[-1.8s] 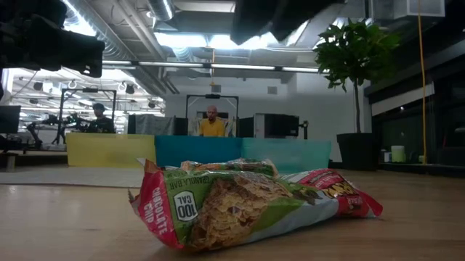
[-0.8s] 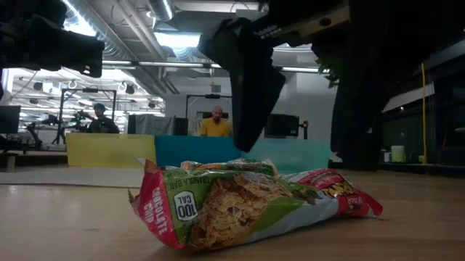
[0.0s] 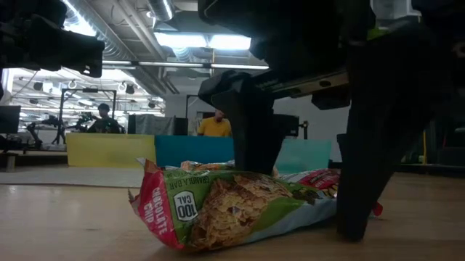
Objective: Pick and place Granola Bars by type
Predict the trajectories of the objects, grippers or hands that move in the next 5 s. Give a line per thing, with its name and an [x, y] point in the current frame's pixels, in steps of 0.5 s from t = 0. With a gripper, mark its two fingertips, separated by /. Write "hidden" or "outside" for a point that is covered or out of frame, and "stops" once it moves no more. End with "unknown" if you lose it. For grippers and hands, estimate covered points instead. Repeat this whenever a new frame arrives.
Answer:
red and green chocolate chip granola bar: [251, 205] [260, 200] [264, 180] [245, 102] [238, 67] [244, 34] [255, 26] [265, 35] [270, 49] hidden hidden
robot's right gripper: [340, 234]/[249, 212] [306, 226]/[260, 214] [303, 199]/[293, 198] [276, 116]/[270, 118] [261, 84]/[257, 86] [259, 42]/[257, 44] [260, 31]/[260, 32] [268, 44]/[268, 45] [270, 61]/[271, 61] [275, 96]/[277, 96] [272, 113]/[273, 113]

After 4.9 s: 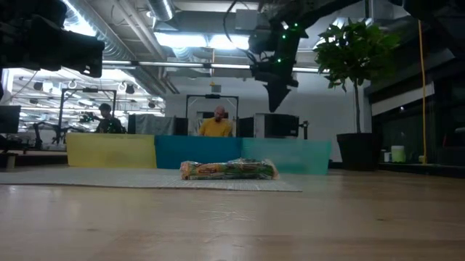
green and orange granola bar: [229, 170] [229, 170] [229, 170] [229, 170] [229, 170] [229, 170] [227, 170] [223, 168] [223, 162] [222, 119] [200, 72]
robot's left gripper: [103, 46]/[96, 44] [102, 46]/[97, 44] [102, 46]/[97, 44] [102, 46]/[97, 44] [102, 46]/[97, 44] [102, 46]/[97, 44] [102, 46]/[97, 44] [102, 46]/[97, 44] [102, 46]/[97, 44] [102, 45]/[97, 43] [106, 20]/[101, 16]
robot's right gripper: [271, 112]/[272, 112] [265, 110]/[265, 110] [262, 102]/[262, 102] [272, 123]/[269, 124] [266, 137]/[258, 138] [254, 139]/[242, 141] [255, 166]/[245, 165] [239, 176]/[236, 173] [240, 173]/[239, 172] [240, 124]/[240, 124] [215, 80]/[215, 80]

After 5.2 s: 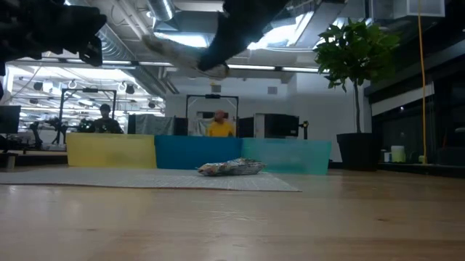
green and orange granola bar: [186, 57] [170, 36] [165, 26] [160, 16] [159, 8] [158, 5] [156, 5] [150, 10] [144, 18] [147, 35] [149, 57]
robot's left gripper: [105, 19]/[100, 15] [106, 21]/[101, 16] [117, 31]/[98, 14] [128, 24]/[110, 3] [157, 7]/outside outside outside outside [148, 9]/[148, 9] [149, 31]/[149, 31] [154, 53]/[155, 53]
robot's right gripper: [202, 69]/[202, 69] [185, 50]/[185, 50] [168, 29]/[169, 29] [165, 23]/[166, 24] [161, 11]/[161, 11] [160, 10]/[161, 11] [160, 12]/[163, 17] [194, 52]/[195, 54] [244, 119]/[243, 119] [252, 91]/[251, 92] [251, 88]/[249, 88]

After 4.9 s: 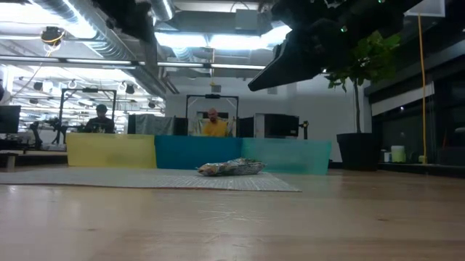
green and orange granola bar: [150, 49] [144, 83] [140, 109] hidden hidden hidden hidden hidden hidden hidden hidden
robot's left gripper: [155, 42]/[155, 42] [149, 82]/[150, 82] [145, 107]/[145, 107] [139, 130]/[139, 130] [135, 139]/[136, 140] [135, 139]/[136, 141] [143, 116]/[146, 121] [167, 50]/[171, 48] [173, 26]/[178, 22] [175, 24]/[179, 20] [175, 22]/[179, 18]
robot's right gripper: [251, 89]/[249, 89] [251, 89]/[249, 88] [251, 88]/[249, 88] [251, 88]/[249, 88] [251, 88]/[249, 88] [251, 88]/[249, 88] [258, 94]/[254, 93] [265, 117]/[253, 106] [250, 152]/[238, 143] [245, 175]/[232, 167] [234, 169]/[233, 168]

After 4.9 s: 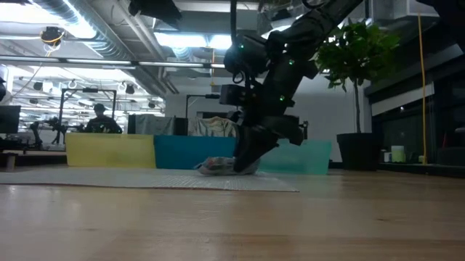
silvery granola bar: [227, 166] [226, 154] [225, 141] [238, 63] [263, 31] [270, 21] [272, 12] [271, 7] [268, 5] stops
robot's left gripper: [175, 22]/[179, 18] [175, 23]/[179, 19] [175, 23]/[179, 19] [171, 26]/[174, 23] [186, 13]/[187, 10] [216, 20]/[215, 17] outside outside outside outside outside
robot's right gripper: [236, 170]/[233, 168] [233, 169]/[231, 167] [233, 159]/[231, 158] [240, 67]/[240, 67] [266, 43]/[266, 44] [270, 27]/[270, 28] [270, 15]/[270, 16] [266, 5]/[266, 6] [259, 7]/[258, 9] [260, 0]/[259, 2] [260, 0]/[259, 2]

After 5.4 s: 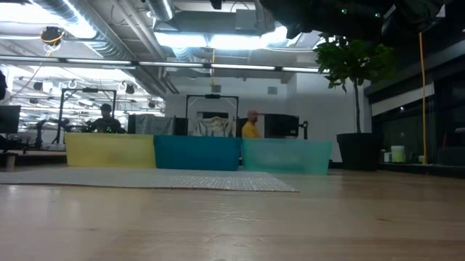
silvery granola bar: [266, 4] [262, 5] [247, 10] [199, 31] [167, 46] [152, 59] [140, 93] [136, 125] hidden hidden hidden
robot's left gripper: outside outside outside [203, 16]/[203, 15] [174, 35]/[174, 35] [150, 46]/[150, 46] [140, 86]/[140, 86] [143, 121]/[143, 121] [138, 138]/[139, 139] [136, 134]/[140, 138] [150, 73]/[155, 70]
robot's right gripper: outside/[259, 2] [260, 1]/[259, 4] [271, 6]/[268, 8] [275, 33]/[273, 35] [277, 33]/[274, 35] [277, 34]/[274, 36] [277, 36]/[275, 38] [281, 48]/[278, 49] [281, 48]/[278, 50] [281, 56]/[278, 57] [277, 71]/[274, 73]

